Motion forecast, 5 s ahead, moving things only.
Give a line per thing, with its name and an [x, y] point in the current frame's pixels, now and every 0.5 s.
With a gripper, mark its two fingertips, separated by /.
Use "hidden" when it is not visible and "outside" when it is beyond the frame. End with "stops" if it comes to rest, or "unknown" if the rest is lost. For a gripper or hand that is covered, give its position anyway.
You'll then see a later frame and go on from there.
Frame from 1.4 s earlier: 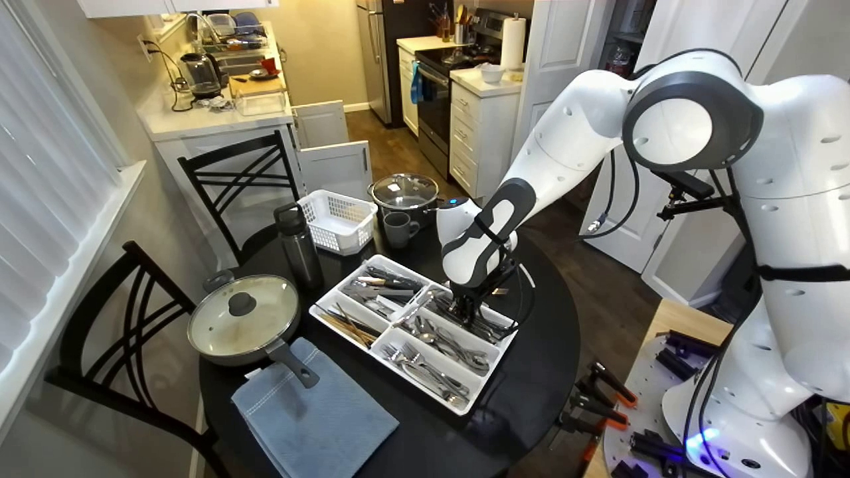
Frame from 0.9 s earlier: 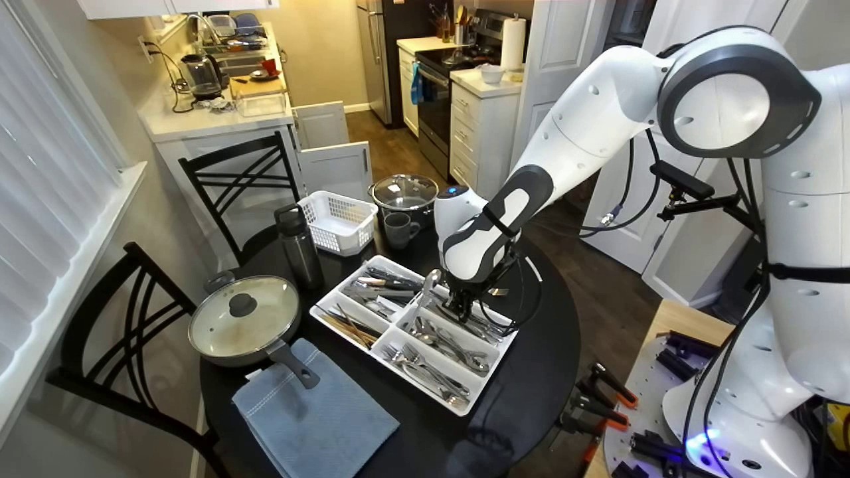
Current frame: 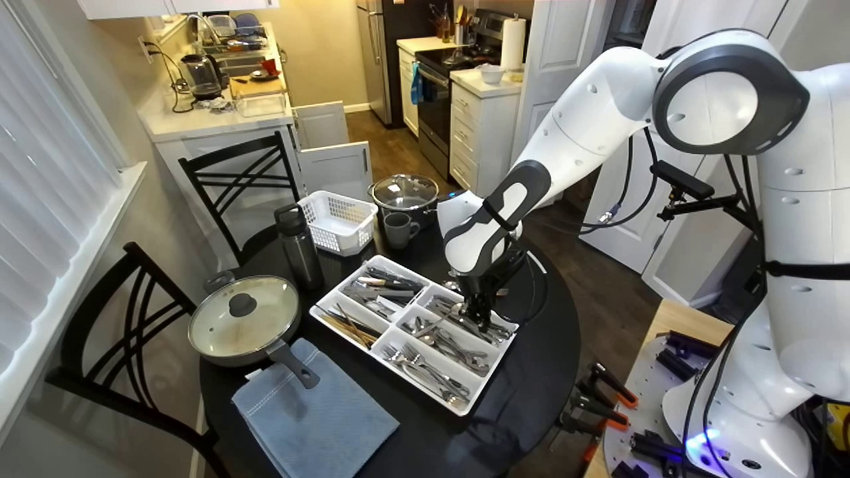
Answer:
silver table knife: [470, 320] [470, 320] [470, 320] [470, 320] [470, 320] [470, 320] [469, 319] [467, 317] [462, 303] [475, 274] [502, 261]
gripper: [488, 327]/[484, 331] [493, 324]/[489, 328] [494, 320]/[494, 320] [492, 323]/[492, 324] [493, 319]/[485, 331] [490, 321]/[484, 332] [487, 322]/[486, 324] [477, 319]/[476, 321] [463, 307]/[462, 310] [494, 279]/[493, 281] [521, 266]/[519, 268]

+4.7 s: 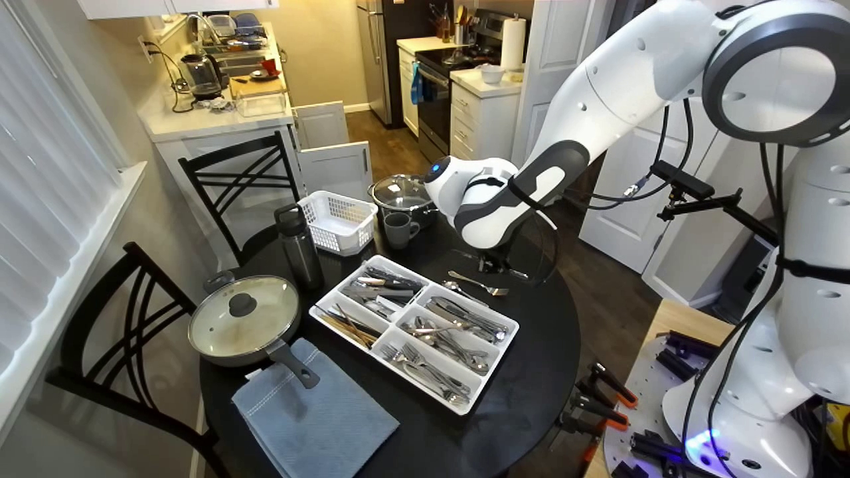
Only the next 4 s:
silver table knife: [490, 264] [511, 258] [505, 251] [482, 257] [478, 265] stops
gripper: [508, 269]/[507, 272] [528, 264]/[526, 266] [520, 255]/[519, 257] [499, 261]/[498, 263] [494, 270]/[493, 273] [494, 266]/[486, 278] [482, 267]/[466, 289] [477, 259]/[457, 283] [485, 256]/[463, 280]

